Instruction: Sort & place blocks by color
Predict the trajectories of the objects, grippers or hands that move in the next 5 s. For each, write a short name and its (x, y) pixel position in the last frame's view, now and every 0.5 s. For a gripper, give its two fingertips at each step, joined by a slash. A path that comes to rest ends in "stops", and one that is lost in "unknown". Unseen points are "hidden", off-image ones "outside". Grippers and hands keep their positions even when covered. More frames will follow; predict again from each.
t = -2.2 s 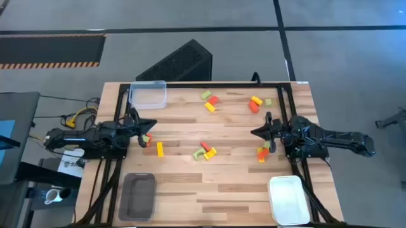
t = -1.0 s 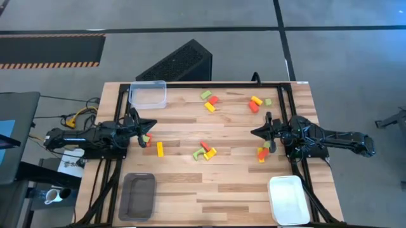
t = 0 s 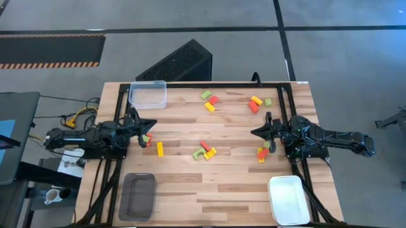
robot's left gripper: (158, 121)/(158, 121) (157, 121)/(157, 121) (157, 120)/(157, 120) (156, 118)/(156, 118) (147, 103)/(149, 106) (149, 95)/(156, 102) (151, 94)/(157, 102) (151, 96)/(158, 103) stops
robot's right gripper: (251, 133)/(250, 132) (251, 133)/(250, 132) (251, 133)/(251, 132) (254, 121)/(254, 120) (247, 111)/(247, 110) (241, 109)/(246, 105) (247, 111)/(258, 107) (250, 110)/(260, 105) (249, 112)/(258, 107) (247, 113)/(257, 109) (249, 113)/(253, 111)

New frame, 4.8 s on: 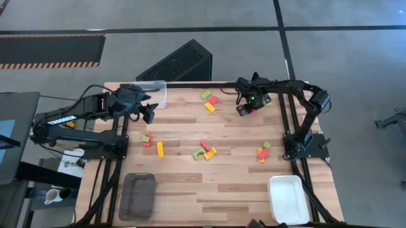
red cylinder block: (251, 107) hidden (199, 101) (182, 95) (165, 89) (158, 93) (158, 99) stops
robot's left gripper: (151, 97)/(158, 104) (145, 99)/(153, 105) (140, 94)/(148, 101) (142, 92)/(148, 99) (138, 91)/(145, 97) (139, 91)/(146, 97) (139, 92)/(146, 97) (139, 92)/(146, 98) (140, 90)/(148, 95) (158, 112)/(162, 120) (170, 128)/(172, 136)
robot's right gripper: (250, 113)/(255, 110) (243, 113)/(247, 112) (197, 107)/(199, 105) (163, 93)/(165, 91) (161, 92)/(163, 89) (159, 98)/(161, 94) (158, 97)/(162, 91) (170, 97)/(174, 90) (206, 110)/(210, 102) (227, 121)/(229, 111) (240, 130)/(244, 123)

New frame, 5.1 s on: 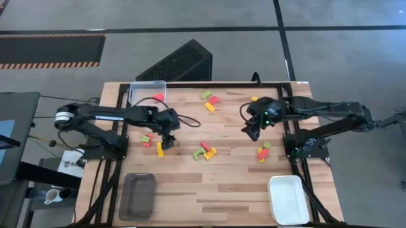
green arch block: (199, 153) (199, 153) (199, 153) hidden hidden (186, 149) (148, 174) (145, 189) (142, 201) hidden (142, 201)
yellow arch block: (210, 153) (210, 153) (210, 153) (210, 153) (211, 155) (216, 160) stops
robot's left gripper: (175, 131)/(176, 140) (190, 138)/(189, 147) (198, 144)/(200, 152) (198, 148)/(201, 156) (198, 150)/(200, 154) (181, 145)/(181, 146) (147, 171)/(147, 172) (141, 195)/(141, 196) (142, 197)/(143, 200) (147, 181)/(149, 192) (185, 125)/(191, 135)
robot's right gripper: (241, 131)/(245, 124) (244, 143)/(247, 135) (246, 145)/(247, 137) (247, 146)/(247, 137) (247, 146)/(248, 138) (241, 144)/(243, 136) (230, 144)/(232, 138) (215, 164)/(218, 157) (216, 171)/(218, 164) (227, 167)/(229, 159) (251, 154)/(254, 146)

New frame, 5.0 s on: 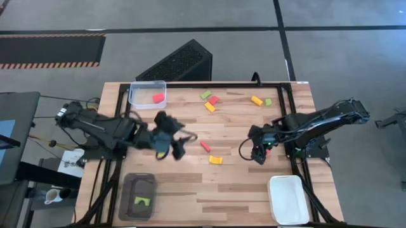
yellow arch block: (216, 160) (216, 160) (216, 160) (216, 160) hidden hidden (254, 175) (273, 192) (280, 198) (279, 205) (279, 205)
robot's left gripper: (185, 125)/(191, 135) (179, 124)/(183, 133) (174, 114)/(176, 122) (173, 116)/(176, 124) (173, 115)/(176, 124) (173, 114)/(176, 123) (173, 114)/(176, 123) (172, 110)/(175, 118) stops
robot's right gripper: (251, 154)/(254, 146) (223, 162)/(225, 152) (218, 169)/(219, 157) (217, 166)/(219, 154) (218, 167)/(219, 157) (222, 164)/(223, 159) (260, 185)/(262, 180) (287, 203)/(290, 198) (291, 202)/(297, 194) (278, 174)/(284, 166) (255, 127)/(262, 122)

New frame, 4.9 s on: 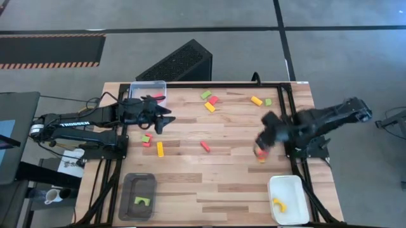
robot's right gripper: (258, 135)/(266, 129) (264, 100)/(273, 97) (263, 101)/(271, 98) (263, 101)/(271, 99) (259, 99)/(267, 96) (254, 102)/(260, 97) (256, 106)/(260, 99) (252, 107)/(255, 101) (247, 96)/(254, 93) (245, 99)/(256, 97) (245, 102)/(257, 99)

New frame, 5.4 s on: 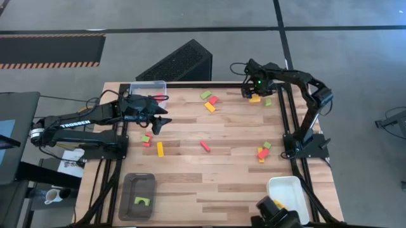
flat red block: (205, 146) (205, 146) (205, 146) (205, 146) hidden hidden hidden (189, 133) (189, 130) (188, 127) (187, 124)
robot's left gripper: (168, 113)/(172, 120) (168, 113)/(172, 120) (168, 113)/(172, 120) (168, 113)/(171, 120) (167, 116)/(170, 124) (168, 122)/(168, 130) (169, 120)/(169, 128) (179, 120)/(178, 126) (185, 122)/(184, 129) (186, 122)/(186, 126) (186, 123)/(186, 124)
robot's right gripper: (249, 99)/(262, 97) (248, 100)/(261, 99) (249, 100)/(262, 98) (223, 106)/(233, 99) (202, 147)/(210, 139) (201, 152)/(210, 144) (205, 149)/(206, 148) (196, 139)/(197, 138) (192, 134)/(192, 132) (191, 127)/(191, 126) (191, 128)/(191, 125)

